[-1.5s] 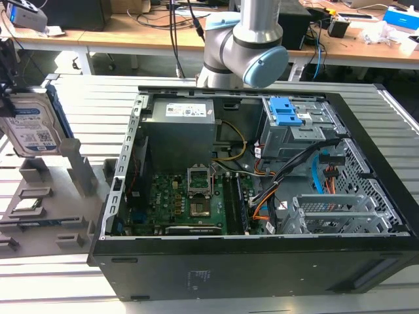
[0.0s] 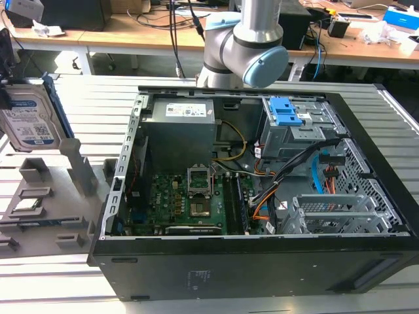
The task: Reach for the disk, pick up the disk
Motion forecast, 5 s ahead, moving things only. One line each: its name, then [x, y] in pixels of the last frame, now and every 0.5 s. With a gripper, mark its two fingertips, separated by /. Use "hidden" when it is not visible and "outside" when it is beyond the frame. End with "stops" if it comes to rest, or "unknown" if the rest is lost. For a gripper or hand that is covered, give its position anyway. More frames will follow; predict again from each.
hard disk in blue caddy: [27, 115] [26, 111] [25, 107] [24, 103] [22, 99] [20, 91] [18, 85] [15, 79] [13, 74] [11, 69] [9, 65]
gripper: [10, 95]/[2, 104] [9, 92]/[1, 101] [7, 87]/outside [5, 83]/outside [3, 78]/outside outside outside outside outside outside outside

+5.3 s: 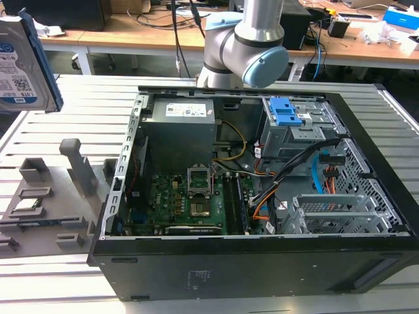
hard disk in blue caddy: [8, 62] [6, 57] [4, 51] [2, 44] [1, 38] [0, 33] [0, 27] [0, 23] [0, 18] [2, 16] [8, 16]

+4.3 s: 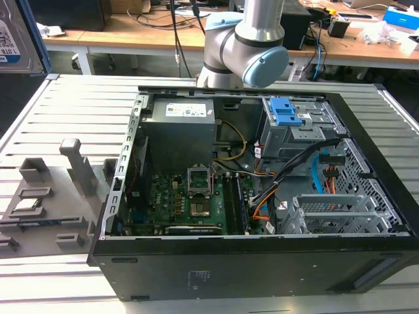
hard disk in blue caddy: [0, 16] [6, 16] [11, 16] [17, 16] [22, 16] [32, 16] [50, 16] [68, 16] [82, 16] [99, 16] [119, 17]

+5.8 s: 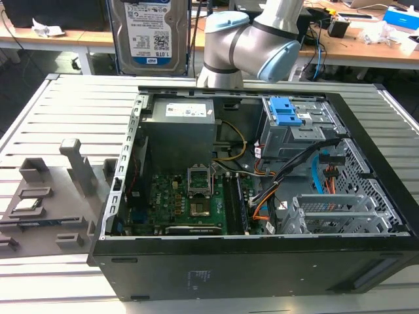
hard disk in blue caddy: [149, 17] [166, 18] [183, 18] [200, 19] [217, 19] [237, 20] [256, 20] [269, 21] [287, 22] [306, 23] [316, 24]
gripper: outside outside outside outside outside outside outside outside/[266, 1] outside/[285, 2] outside/[305, 3] outside/[316, 3]

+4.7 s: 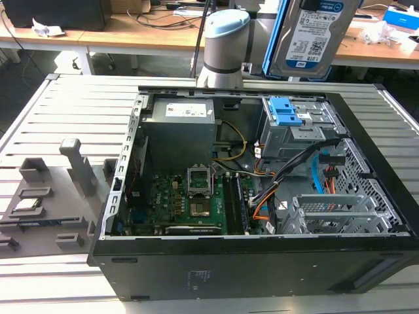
hard disk in blue caddy: [314, 23] [318, 25] [323, 27] [328, 30] [333, 32] [327, 26] [328, 28] [329, 29] [330, 31] stops
gripper: outside/[311, 3] outside/[321, 4] [325, 2]/[332, 9] [324, 8]/[331, 15] [323, 7]/[330, 14] [320, 2]/[326, 11] [321, 4]/[326, 13] [321, 5]/[326, 13] [323, 6]/[328, 14] stops

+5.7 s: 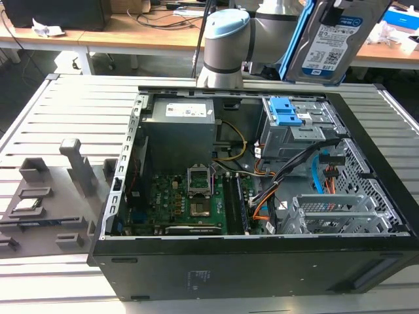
hard disk in blue caddy: [334, 35] [336, 36] [337, 38] [339, 40] [341, 42] [344, 45] [346, 48] [349, 50] [351, 53] [353, 55] [355, 56]
gripper: [326, 9]/[331, 18] [327, 11]/[333, 20] [329, 12]/[335, 21] [331, 15]/[337, 24] [333, 17]/[340, 27] [336, 20]/[343, 30] [338, 22]/[345, 32] [340, 24]/[348, 34] [343, 26]/[350, 37] [346, 29]/[354, 41] [348, 32]/[356, 43]

